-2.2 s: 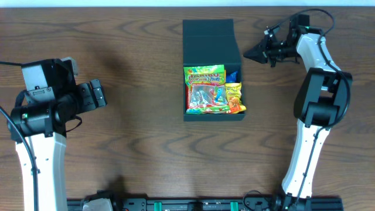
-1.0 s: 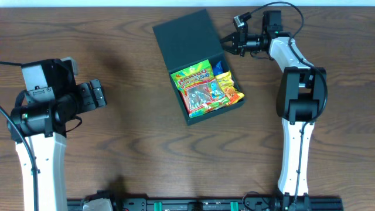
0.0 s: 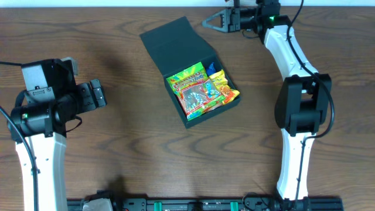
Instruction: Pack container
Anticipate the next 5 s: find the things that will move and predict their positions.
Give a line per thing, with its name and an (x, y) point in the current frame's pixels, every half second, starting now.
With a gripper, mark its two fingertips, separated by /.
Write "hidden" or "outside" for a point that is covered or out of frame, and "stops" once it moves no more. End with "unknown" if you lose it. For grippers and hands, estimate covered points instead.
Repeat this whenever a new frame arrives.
dark green lidded box: (190, 73) (190, 73) (190, 73) (190, 73) (190, 74) (190, 79) (193, 84) (193, 107) (190, 112) stops
green Haribo bag: (195, 91) (195, 91) (195, 91) (195, 91) (196, 92) (197, 97) (193, 105) (189, 131) (185, 137) stops
yellow snack packet: (223, 87) (223, 87) (223, 87) (223, 87) (223, 88) (224, 93) (223, 105) (219, 137) (215, 143) stops
blue snack packet: (212, 70) (212, 70) (212, 70) (212, 70) (212, 71) (212, 75) (214, 85) (212, 113) (211, 120) stops
robot's right gripper: (203, 22)/(203, 22) (220, 32)/(220, 32) (221, 54)/(235, 43) (223, 68)/(233, 58) (223, 71)/(223, 71) (225, 78)/(225, 78) (226, 89)/(226, 89) (223, 120)/(223, 120) (218, 128)/(224, 128) (226, 96)/(227, 96) (245, 88)/(245, 88)

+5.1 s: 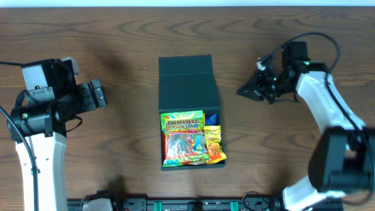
dark green lidded box: (190, 113) (190, 113) (190, 113) (189, 113) (187, 113) (183, 113) (184, 129) (185, 142) stops
robot's right gripper: (237, 92)/(237, 92) (226, 94)/(226, 94) (225, 96)/(225, 96) (217, 91)/(217, 91) (209, 93)/(209, 93) (200, 85)/(200, 85) (182, 79)/(182, 79) (179, 81)/(179, 81) (182, 85)/(182, 85) (190, 132)/(190, 132) (190, 156)/(190, 156)

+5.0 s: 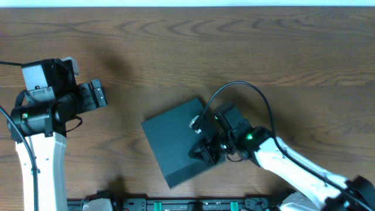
dark green lidded box: (184, 142) (185, 143) (181, 138) (172, 124) (166, 119) (167, 117) (176, 106) (202, 84) (217, 74) (210, 74) (202, 73)
robot's right gripper: (190, 156)/(190, 156) (185, 154)/(185, 154) (201, 165)/(201, 165) (186, 145)/(186, 145) (164, 166)/(164, 166) (136, 155)/(136, 155) (141, 123)/(141, 123) (169, 80)/(169, 80) (189, 60)/(189, 60) (257, 68)/(257, 68) (241, 84)/(241, 84)

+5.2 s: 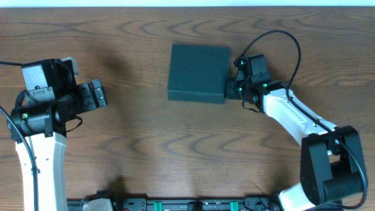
dark green lidded box: (199, 73) (199, 74) (199, 74) (200, 74) (204, 74) (207, 74) stops
robot's right gripper: (228, 87)/(228, 87) (215, 67)/(215, 67) (159, 61)/(159, 61) (170, 75)/(170, 75) (175, 69)/(175, 69) (263, 41)/(263, 41) (266, 76)/(300, 69) (277, 100)/(312, 96) (276, 104)/(313, 99) (271, 110)/(306, 106) (265, 116)/(297, 114)

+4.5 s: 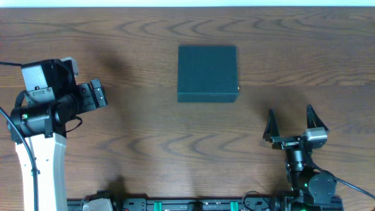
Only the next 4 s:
robot's left gripper: (70, 98)/(102, 90) (70, 98)/(102, 90) (70, 98)/(102, 90) (79, 85)/(115, 87) (82, 101)/(118, 103) (92, 117)/(124, 117) stops
robot's right gripper: (271, 110)/(306, 106) (265, 116)/(297, 114) stops

